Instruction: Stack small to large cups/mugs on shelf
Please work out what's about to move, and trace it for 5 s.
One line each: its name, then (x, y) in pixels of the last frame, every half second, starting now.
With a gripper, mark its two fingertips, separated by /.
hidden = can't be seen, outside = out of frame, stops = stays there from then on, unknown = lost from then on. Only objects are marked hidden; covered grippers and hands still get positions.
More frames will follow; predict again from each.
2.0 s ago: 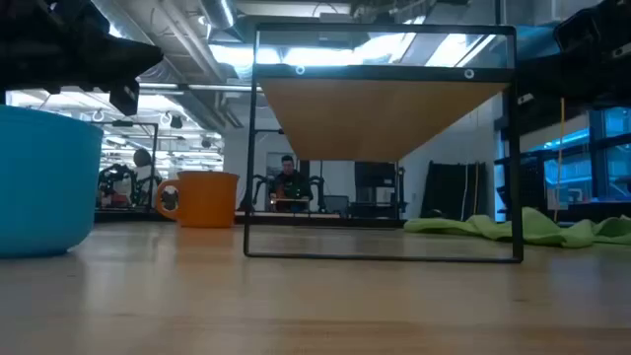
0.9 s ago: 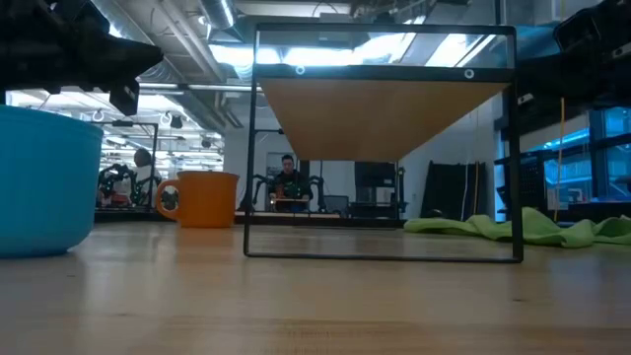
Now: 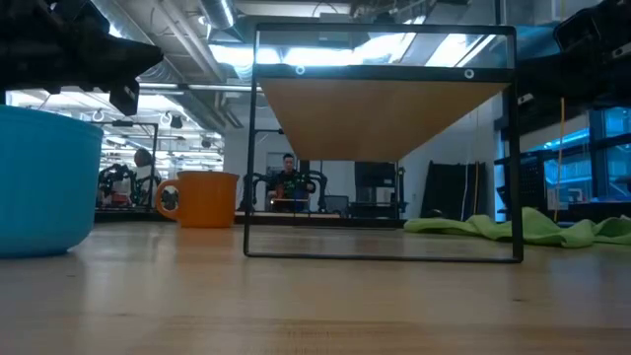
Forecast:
robot's right gripper: (510, 70)/(507, 72) (511, 52)/(508, 54) outside outside outside outside outside outside outside outside outside

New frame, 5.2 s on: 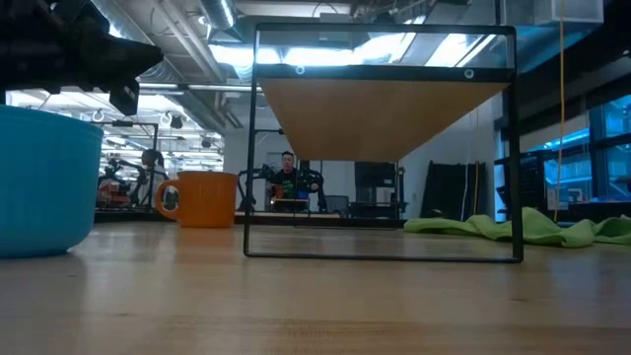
translucent orange cup: hidden hidden hidden (409, 43) (363, 83) hidden hidden hidden hidden hidden hidden
robot's left gripper: (161, 55)/(160, 53) (161, 55)/(160, 53) (161, 55)/(160, 53) (161, 54)/(160, 52) (161, 54)/(160, 52) (161, 54)/(160, 52) (161, 54)/(160, 52) (161, 54)/(160, 52) (165, 55)/(164, 53) (160, 24)/(159, 22) outside
robot's right gripper: outside outside (569, 1)/(569, 2) (420, 41)/(422, 41) (381, 83)/(382, 84) (371, 101)/(372, 101) (362, 92)/(370, 96) outside outside stops

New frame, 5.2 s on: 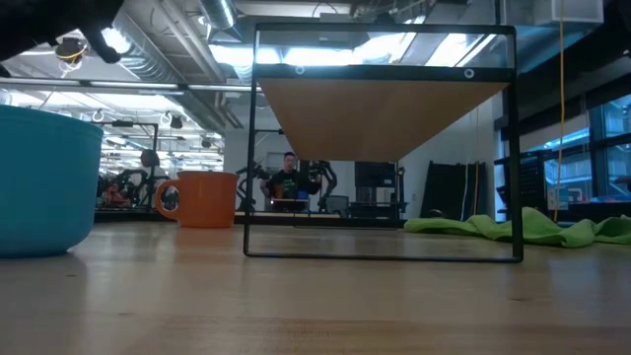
orange mug: (202, 199) (202, 199) (202, 199) (202, 199) (202, 199) (202, 199) (202, 199) (201, 199) (203, 199) (201, 185) (202, 121)
robot's left gripper: outside outside (190, 82)/(190, 82) (202, 120)/(203, 119) (211, 149)/(214, 147) (214, 166)/(212, 165) (212, 175)/(209, 175) (208, 183)/(206, 183) (208, 187)/(207, 187) (215, 170)/(215, 170) (213, 123)/(213, 122)

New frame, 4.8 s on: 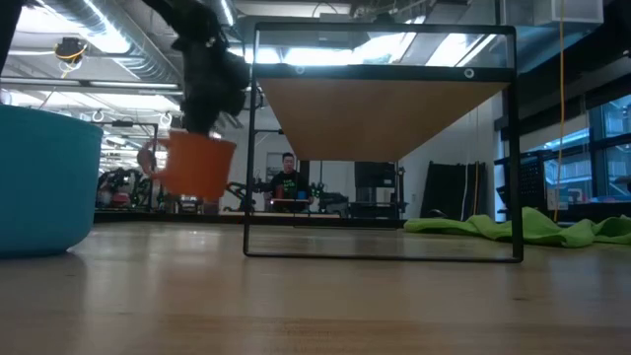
orange mug: (192, 166) (216, 54) (289, 20) (338, 42) (346, 53) (353, 65) (357, 73) stops
robot's left gripper: (205, 153)/(206, 152) (225, 59)/(225, 58) (284, 20)/(284, 18) (336, 49)/(336, 48) (352, 58)/(352, 57) (355, 69)/(355, 69) (360, 65)/(361, 61) (350, 60)/(351, 55) (325, 12)/(325, 12) (301, 57)/(301, 56) (302, 67)/(302, 66)
robot's right gripper: outside outside/(351, 7) (356, 21)/(365, 29) (368, 5)/(376, 14) (372, 10)/(380, 19) (371, 10)/(379, 19) (371, 9)/(379, 18) (372, 11)/(380, 20) outside outside outside

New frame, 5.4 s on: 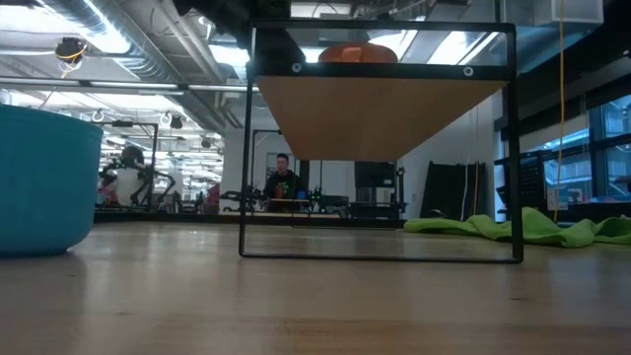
robot's left gripper: (305, 62)/(305, 61) (305, 63)/(305, 62) (306, 83)/(306, 82) (316, 87)/(316, 86) (321, 80)/(321, 79) (326, 91)/(326, 90) (310, 91)/(310, 90) (286, 50)/(286, 50) (298, 1)/(298, 1) (335, 21)/(335, 21) (344, 49)/(344, 48)
robot's right gripper: outside outside outside (383, 44)/(383, 44) (347, 57)/(347, 57) (329, 42)/(330, 44) (354, 29)/(354, 30) (389, 59)/(390, 59) (397, 67)/(398, 67) (403, 73)/(403, 73) (401, 71)/(401, 71)

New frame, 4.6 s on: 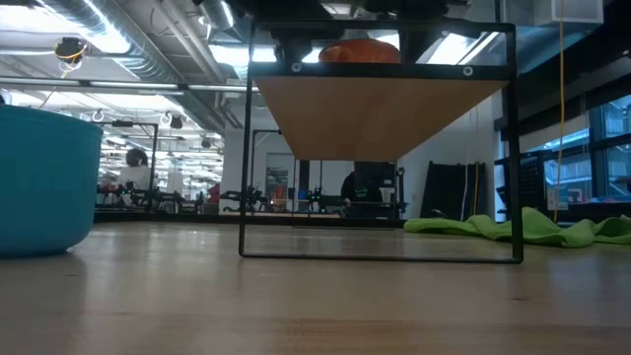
robot's left gripper: (339, 34)/(339, 34) (343, 52)/(343, 52) (333, 72)/(333, 72) (317, 90)/(317, 90) (307, 98)/(307, 98) (309, 99)/(309, 99) (295, 73)/(295, 73) (291, 83)/(291, 83) (277, 95)/(277, 95) (229, 47)/(229, 47) (107, 88)/(107, 84)
robot's right gripper: (402, 73)/(402, 73) (401, 70)/(401, 70) (391, 74)/(391, 74) (391, 72)/(391, 72) (403, 65)/(403, 65) (406, 66)/(407, 67) (419, 70)/(424, 71) (417, 69)/(422, 70) (428, 63)/(433, 64) outside outside

